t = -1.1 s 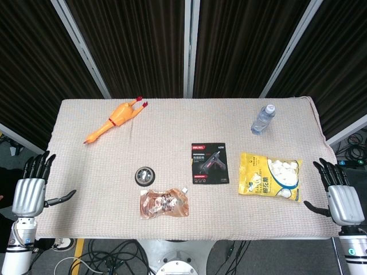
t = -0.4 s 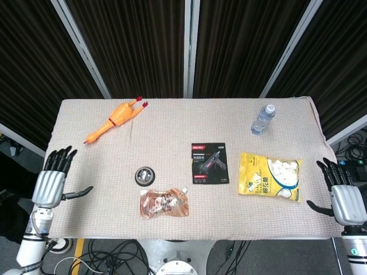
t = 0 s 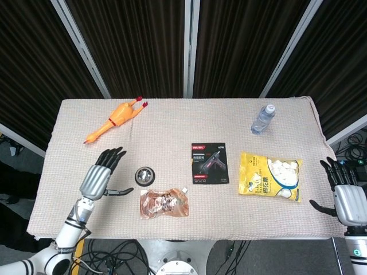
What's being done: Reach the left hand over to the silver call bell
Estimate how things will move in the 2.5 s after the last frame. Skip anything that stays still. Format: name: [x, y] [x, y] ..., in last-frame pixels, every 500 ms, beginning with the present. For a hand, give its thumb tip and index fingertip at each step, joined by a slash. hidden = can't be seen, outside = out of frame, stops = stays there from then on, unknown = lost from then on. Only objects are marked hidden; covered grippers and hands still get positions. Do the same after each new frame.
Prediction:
left robot hand: [132, 189]/[126, 152] [157, 194]/[153, 160] [163, 195]/[158, 163] [163, 195]/[159, 164] [163, 195]/[159, 164] [160, 194]/[157, 162]

